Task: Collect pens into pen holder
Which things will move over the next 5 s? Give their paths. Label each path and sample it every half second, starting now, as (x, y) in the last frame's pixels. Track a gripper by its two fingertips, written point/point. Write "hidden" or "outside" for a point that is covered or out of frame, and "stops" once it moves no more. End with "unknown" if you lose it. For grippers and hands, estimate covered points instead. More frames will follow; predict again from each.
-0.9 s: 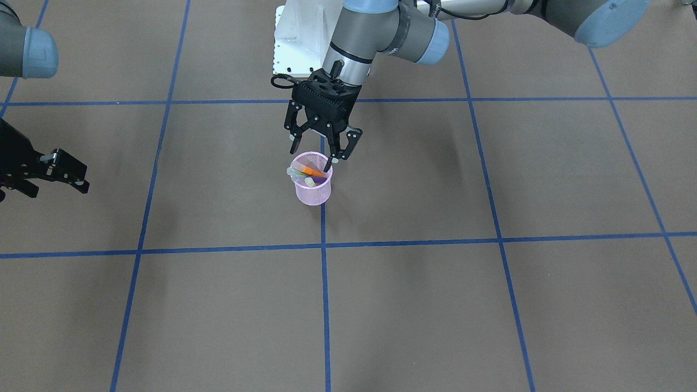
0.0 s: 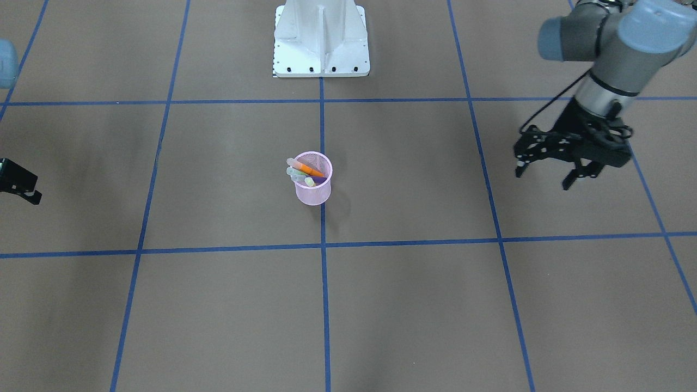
robot's left gripper: (560, 188)/(517, 176) (687, 184)/(640, 177) outside/(693, 159) outside outside outside outside/(696, 149) outside outside outside outside
robot's right gripper: (38, 200)/outside outside outside outside outside outside outside stops

